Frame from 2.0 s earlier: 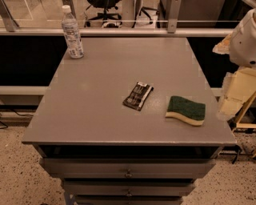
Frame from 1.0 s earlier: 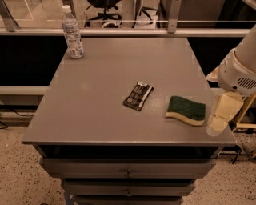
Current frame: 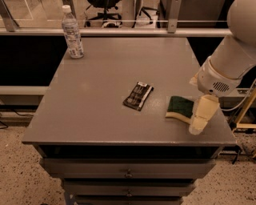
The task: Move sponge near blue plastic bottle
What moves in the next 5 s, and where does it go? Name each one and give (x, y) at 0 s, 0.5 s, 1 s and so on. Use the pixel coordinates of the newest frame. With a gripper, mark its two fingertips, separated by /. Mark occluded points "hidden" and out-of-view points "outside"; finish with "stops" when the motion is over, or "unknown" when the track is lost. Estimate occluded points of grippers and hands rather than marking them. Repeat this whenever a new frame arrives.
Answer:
green and yellow sponge: (186, 111) (186, 111) (186, 111) (186, 110) (186, 110) (185, 110) (184, 107) (182, 91) (174, 79) (164, 71) (154, 62)
robot gripper with yellow fingers: (193, 132)/(190, 82) (192, 134)/(192, 87) (191, 133)/(193, 92) (190, 126)/(192, 98) (189, 123)/(192, 100) (189, 123)/(192, 101) (188, 121)/(190, 98) (187, 103)/(188, 81) (179, 92)/(181, 70) (170, 83)/(172, 62) (160, 74)/(162, 54)

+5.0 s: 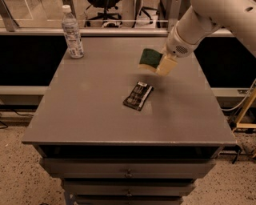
green and yellow sponge: (154, 62) (143, 51) (135, 45) (127, 40) (113, 31) (104, 24) (101, 27) (98, 34) (97, 40) (97, 44) (97, 50)
robot gripper with yellow fingers: (160, 74)/(162, 54) (148, 64)/(152, 44) (140, 58)/(144, 39) (131, 53)/(135, 34) (117, 44)/(120, 26) (107, 38)/(111, 19) (105, 41)/(108, 22) (102, 47)/(104, 28) (101, 51)/(102, 32) (102, 55)/(102, 36) (103, 59)/(102, 37)

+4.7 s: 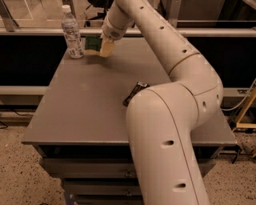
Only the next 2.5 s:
green and yellow sponge: (97, 46) (97, 51) (97, 57) stops
robot gripper with yellow fingers: (103, 56)/(102, 38) (102, 60)/(102, 37) (102, 65)/(101, 36) (106, 65)/(102, 29) (115, 61)/(112, 24) (122, 57)/(121, 22)

